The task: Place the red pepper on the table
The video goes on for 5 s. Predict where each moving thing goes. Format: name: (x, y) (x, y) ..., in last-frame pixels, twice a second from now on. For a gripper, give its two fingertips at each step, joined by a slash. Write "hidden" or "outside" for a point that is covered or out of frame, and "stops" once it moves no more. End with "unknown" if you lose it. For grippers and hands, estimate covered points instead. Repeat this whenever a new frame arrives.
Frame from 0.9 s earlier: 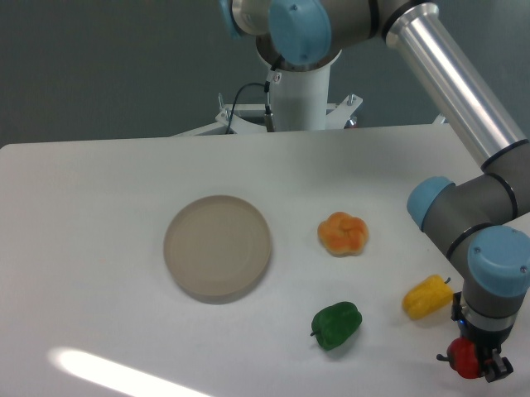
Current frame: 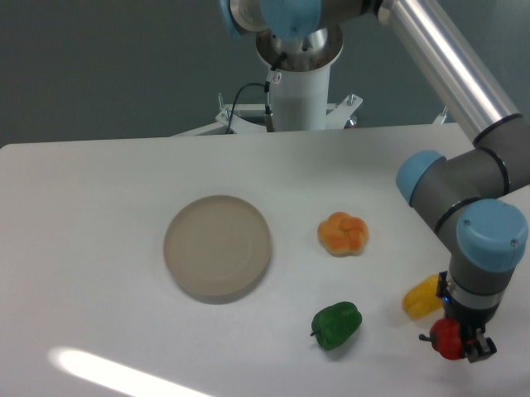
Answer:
red pepper: (452, 338) (447, 295) (442, 251) (437, 208) (407, 203) (395, 208) stops
gripper: (463, 350)/(450, 322) (475, 304)/(464, 278) (476, 255)/(468, 230) (446, 218)/(441, 195) (419, 211)/(412, 190) (402, 219)/(395, 198) (403, 220)/(397, 199) (402, 221)/(397, 200) (401, 222)/(396, 200) (403, 226)/(396, 196) (413, 228)/(403, 191)

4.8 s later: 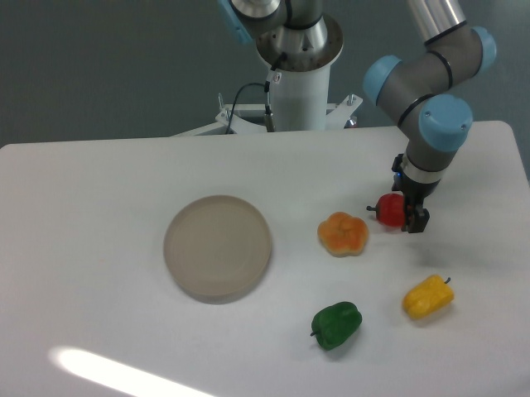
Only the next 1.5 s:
gripper: (407, 228)/(397, 191) (426, 227)/(415, 190) (456, 238)/(430, 203) (492, 258)/(457, 223)

